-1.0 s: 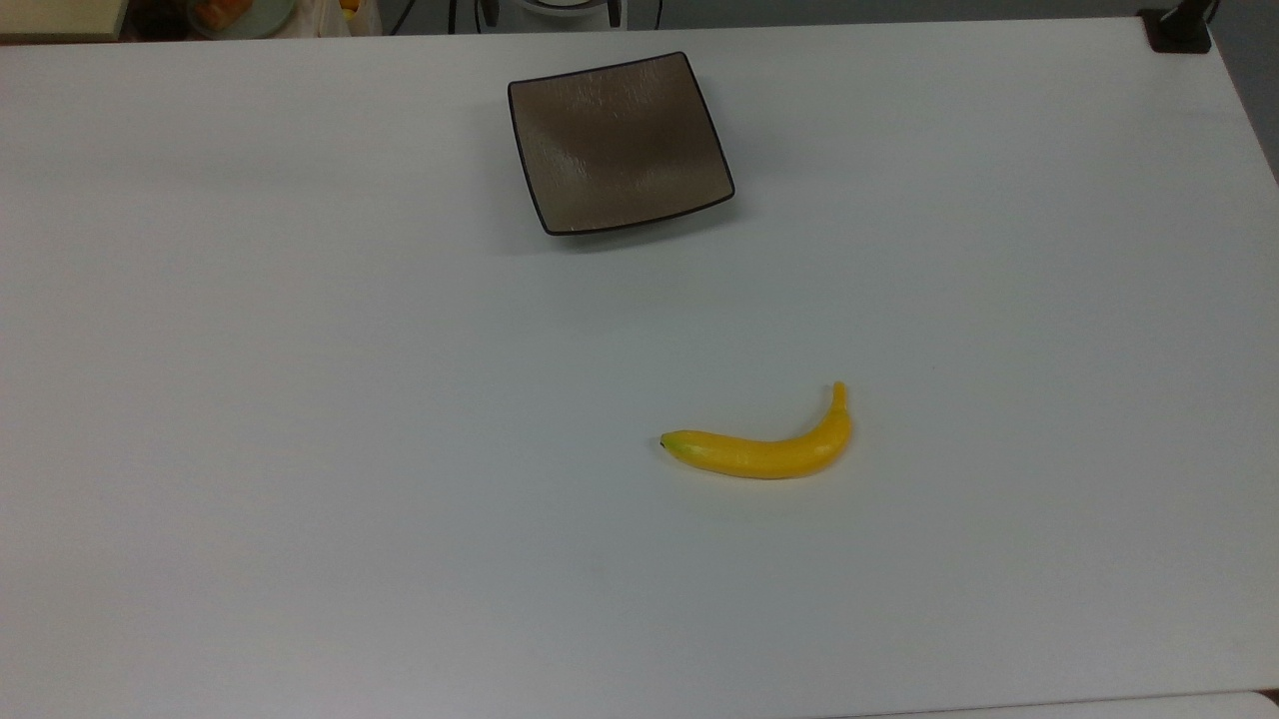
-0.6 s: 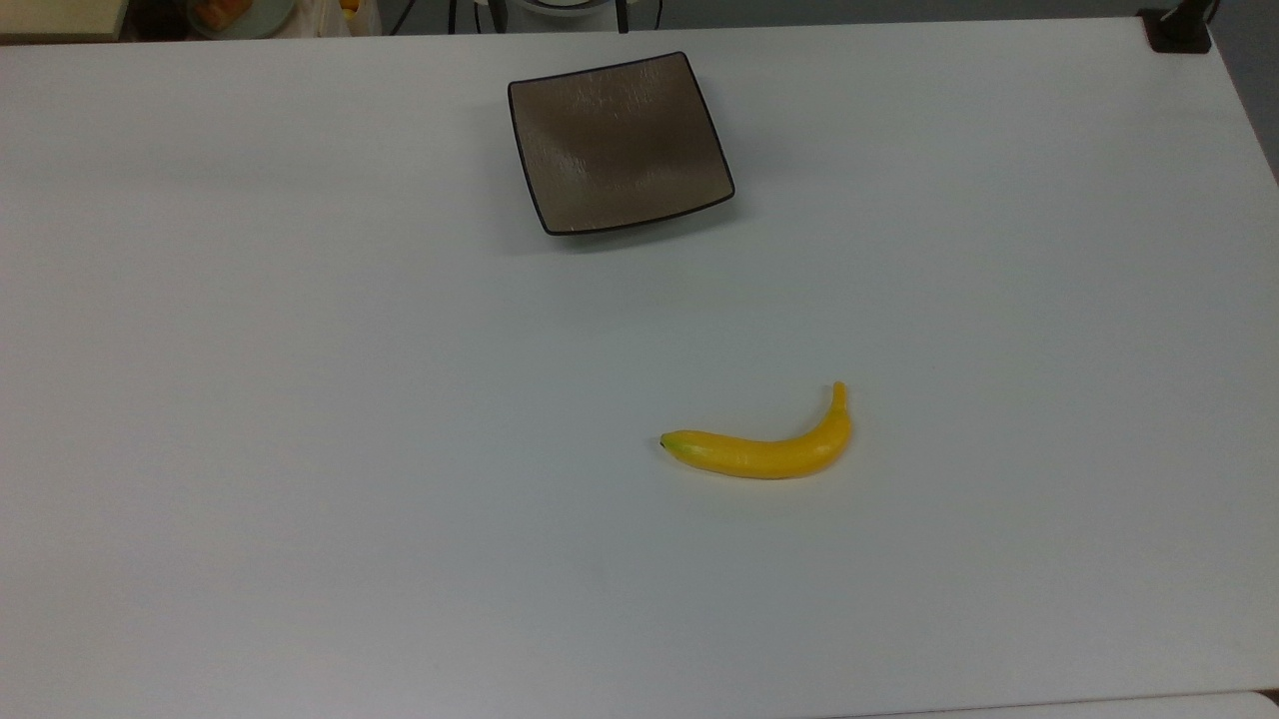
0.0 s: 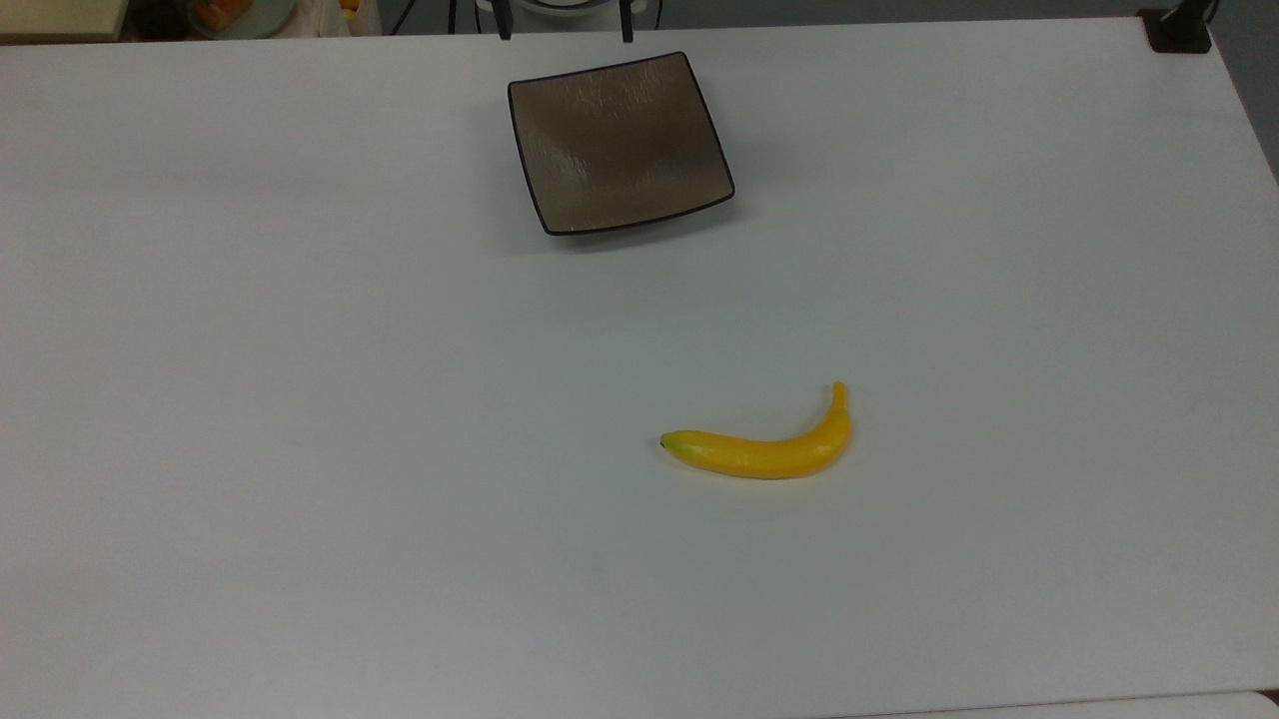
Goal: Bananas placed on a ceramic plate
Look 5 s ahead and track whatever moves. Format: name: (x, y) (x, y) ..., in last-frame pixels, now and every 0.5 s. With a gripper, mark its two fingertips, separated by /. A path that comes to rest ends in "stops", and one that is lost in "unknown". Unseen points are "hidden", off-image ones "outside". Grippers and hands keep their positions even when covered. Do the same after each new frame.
black two-finger gripper: (506, 40)/(627, 42) (549, 130)/(658, 173) (609, 217)/(705, 274) (678, 305)/(764, 369) (706, 366)/(784, 431) (716, 403)/(791, 469) (718, 415)/(790, 479) (716, 418)/(787, 480) (719, 432)/(783, 487) (726, 444)/(770, 484) (730, 450)/(763, 482)

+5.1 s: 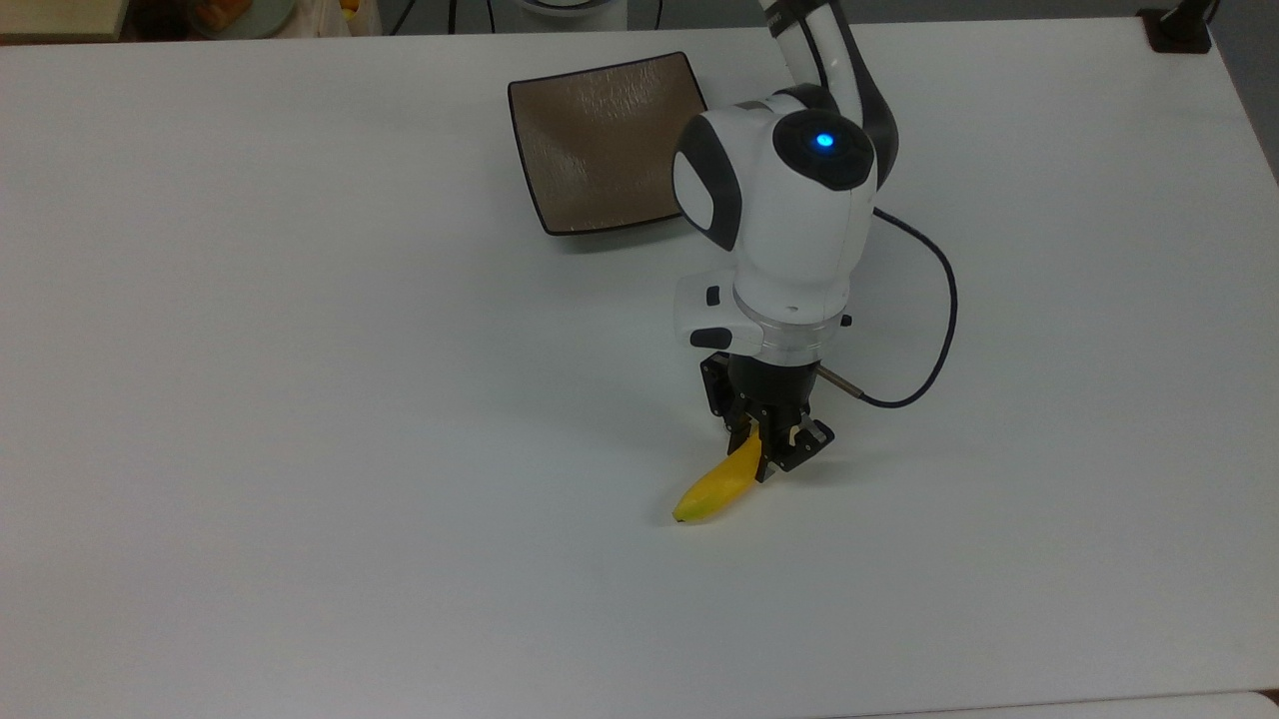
yellow banana: (735, 439) (725, 382) (690, 234) (641, 131) (600, 89) (589, 79) (592, 87) (594, 93) (599, 101) (619, 110) (630, 112)
black two-finger gripper: (731, 451)/(761, 481) (721, 399)/(751, 425) (684, 256)/(723, 276) (636, 155)/(678, 167) (598, 115)/(640, 120) (587, 106)/(629, 111) (589, 109)/(631, 116) (589, 110)/(632, 118) (583, 109)/(639, 120) (569, 102)/(660, 123) (578, 82)/(675, 106)

